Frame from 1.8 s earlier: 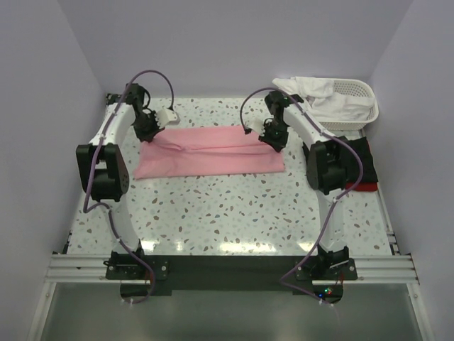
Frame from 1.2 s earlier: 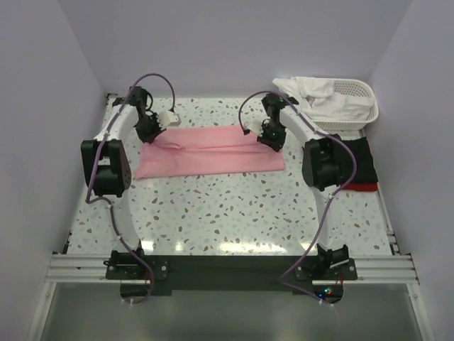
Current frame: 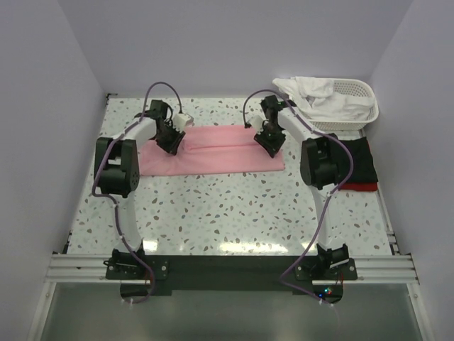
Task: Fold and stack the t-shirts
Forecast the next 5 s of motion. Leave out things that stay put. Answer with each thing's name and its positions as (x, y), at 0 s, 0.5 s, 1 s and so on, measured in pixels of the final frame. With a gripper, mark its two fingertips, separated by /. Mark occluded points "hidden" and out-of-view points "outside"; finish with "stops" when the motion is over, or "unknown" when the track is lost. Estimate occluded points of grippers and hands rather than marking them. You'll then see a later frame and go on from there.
pink t-shirt: (210, 151) (209, 150) (209, 150) (209, 150) (209, 150) (210, 149) (211, 153) (214, 169) (217, 166) (221, 155) (221, 155)
robot's left gripper: (172, 151)/(176, 154) (164, 137)/(170, 140) (149, 152)/(157, 156) (140, 161)/(146, 164) (139, 166)/(140, 166) (138, 128)/(145, 132) (162, 135)/(171, 139) (170, 143)/(178, 147) (190, 129)/(198, 135) (199, 112)/(210, 122) (194, 161)/(196, 180)
robot's right gripper: (272, 157)/(275, 153) (263, 151)/(267, 146) (262, 160)/(265, 155) (266, 173)/(268, 168) (268, 177)/(270, 172) (247, 173)/(249, 167) (266, 168)/(267, 165) (249, 213)/(249, 208) (253, 183)/(255, 180) (246, 178)/(250, 174) (251, 201)/(249, 186)

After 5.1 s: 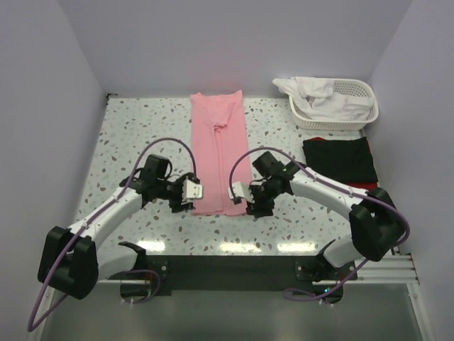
pink t-shirt: (221, 155) (221, 155) (220, 156) (218, 158) (218, 145) (218, 141) (218, 138) (218, 134) stops
robot's left gripper: (196, 189)/(195, 207) (197, 208)/(195, 221) (201, 209)/(201, 209) (201, 210)/(201, 210) (201, 169)/(201, 169) (201, 145)/(201, 145) (201, 138)/(201, 138) (197, 125)/(199, 131) (198, 137)/(201, 141) (210, 162)/(216, 164) (214, 163)/(219, 157)
robot's right gripper: (255, 217)/(251, 204) (251, 219)/(248, 209) (243, 210)/(243, 209) (242, 209)/(242, 208) (240, 167)/(240, 167) (236, 144)/(236, 144) (236, 140)/(236, 140) (239, 134)/(242, 122) (239, 140)/(241, 135) (220, 163)/(231, 159) (218, 154)/(226, 162)

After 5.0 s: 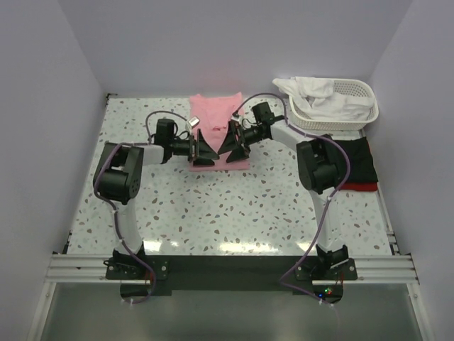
robot's left gripper: (215, 163)/(219, 157) (206, 170)/(211, 161) (193, 151)/(202, 153) (199, 163)/(200, 171) (199, 172)/(199, 175) (200, 171)/(200, 174) (200, 169)/(200, 169) (197, 156)/(197, 157) (197, 161)/(198, 170) (200, 163)/(200, 169) (198, 169)/(198, 169)
robot's right gripper: (218, 154)/(226, 162) (229, 161)/(236, 171) (236, 153)/(246, 153) (241, 170)/(242, 158) (244, 171)/(244, 162) (245, 171)/(244, 166) (244, 166)/(244, 166) (243, 158)/(243, 157) (243, 158)/(243, 158) (244, 161)/(244, 161) (245, 164)/(245, 164)

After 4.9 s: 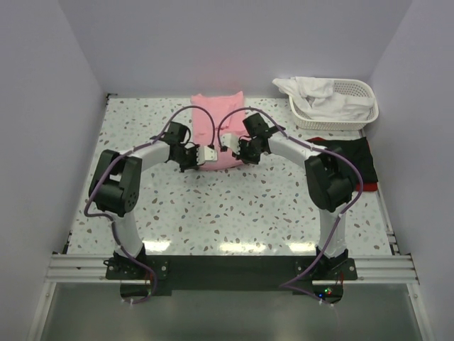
pink t-shirt: (219, 132) (217, 155) (221, 178) (223, 183) (220, 200) (221, 201) (221, 201) (221, 208) (221, 212) (222, 211) (223, 207)
robot's left gripper: (199, 168)/(199, 168) (193, 188)/(193, 188) (193, 161)/(193, 161) (199, 168)/(199, 168) (192, 173)/(194, 182) (214, 172)/(214, 182) (218, 182)/(218, 186) (217, 195)/(217, 195) (218, 193)/(218, 193) (222, 189)/(222, 189) (222, 180)/(222, 180)
robot's right gripper: (245, 162)/(245, 162) (250, 181)/(250, 180) (245, 156)/(245, 155) (250, 169)/(250, 169) (253, 188)/(254, 177) (235, 166)/(236, 165) (229, 171)/(230, 171) (230, 179)/(230, 179) (224, 189)/(224, 189) (224, 197)/(225, 196) (225, 197)/(225, 197)

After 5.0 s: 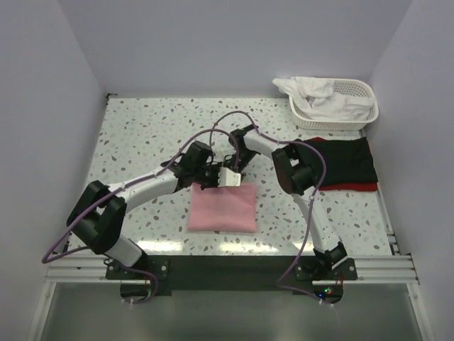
pink t-shirt: (223, 207) (222, 207) (222, 207) (222, 207) (222, 207) (222, 207) (224, 205) (228, 201) (223, 198) (220, 197) (217, 199)
robot's left gripper: (222, 181)/(222, 181) (221, 175)/(221, 182) (206, 162)/(207, 173) (198, 173)/(200, 182) (197, 175)/(200, 184) (197, 178)/(199, 182) (201, 178)/(201, 178) (202, 174)/(202, 174) (197, 170)/(197, 170) (190, 173)/(190, 173) (185, 181)/(185, 181)
robot's right gripper: (225, 197)/(225, 197) (223, 191)/(224, 190) (226, 179)/(230, 173) (242, 179)/(247, 172) (249, 187)/(253, 182) (251, 183)/(251, 183) (253, 178)/(253, 178) (260, 177)/(260, 177) (253, 173)/(253, 173) (248, 169)/(248, 169) (244, 170)/(244, 170)

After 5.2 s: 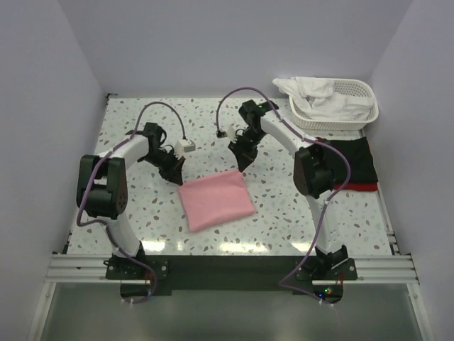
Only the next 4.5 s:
pink t-shirt: (216, 200) (213, 192) (211, 188) (210, 187) (212, 178) (212, 169) (211, 164) stops
robot's left gripper: (183, 184)/(183, 184) (185, 172)/(185, 172) (178, 149)/(189, 158) (199, 197)/(200, 200) (199, 204)/(202, 196) (200, 182)/(206, 177) (197, 180)/(204, 175) (193, 184)/(198, 179) (196, 143)/(203, 144) (190, 145)/(199, 144)
robot's right gripper: (241, 170)/(241, 170) (243, 172)/(243, 172) (237, 158)/(249, 148) (209, 189)/(218, 191) (219, 190)/(229, 198) (221, 172)/(232, 175) (206, 182)/(217, 185) (221, 183)/(230, 189) (220, 147)/(228, 149) (224, 144)/(233, 148)

